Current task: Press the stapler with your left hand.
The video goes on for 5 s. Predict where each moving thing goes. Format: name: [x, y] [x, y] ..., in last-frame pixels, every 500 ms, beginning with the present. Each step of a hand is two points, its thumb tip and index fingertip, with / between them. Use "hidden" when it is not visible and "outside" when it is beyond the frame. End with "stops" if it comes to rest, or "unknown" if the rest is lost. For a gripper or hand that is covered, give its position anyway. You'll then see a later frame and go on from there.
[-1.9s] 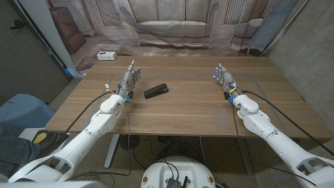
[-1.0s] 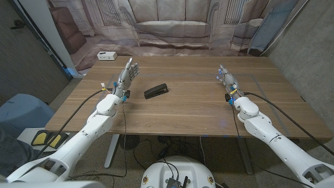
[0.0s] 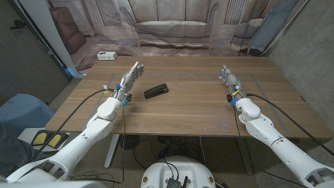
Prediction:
left robot hand: [138, 62]/[143, 65] [141, 63]/[145, 65] [145, 65]/[146, 65] [149, 66]/[148, 65] [152, 69]/[150, 66] [157, 73]/[153, 68] [163, 77]/[157, 69] [167, 79]/[159, 72] [169, 82]/[162, 75] [171, 83]/[163, 78] [172, 85]/[163, 81]

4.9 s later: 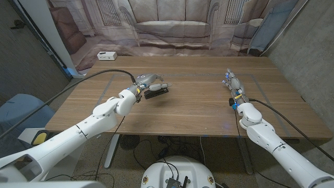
left robot hand: [172, 85]/[163, 80] [171, 86]/[163, 82] [171, 87]/[163, 84] [171, 89]/[162, 85] [171, 90]/[163, 86] stops

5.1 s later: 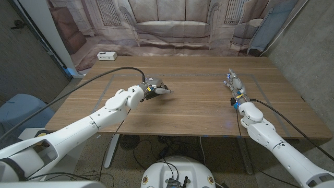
left robot hand: [173, 91]/[164, 88] [173, 91]/[164, 88] [173, 92]/[163, 88] [173, 91]/[163, 87] [172, 91]/[163, 87] [171, 91]/[162, 87] [171, 90]/[162, 86] [171, 89]/[162, 85] [171, 87]/[162, 85] [171, 83]/[163, 80] [170, 79]/[162, 76]

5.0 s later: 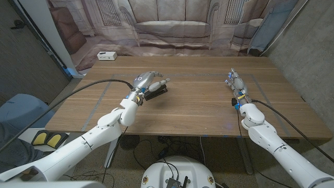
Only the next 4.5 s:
left robot hand: [170, 79]/[162, 76] [168, 76]/[160, 69] [166, 73]/[160, 68] [163, 69]/[159, 67] [159, 66]/[157, 65] [156, 63]/[156, 64] [152, 61]/[153, 64] [149, 60]/[152, 64] [147, 60]/[152, 64] [146, 60]/[152, 64]

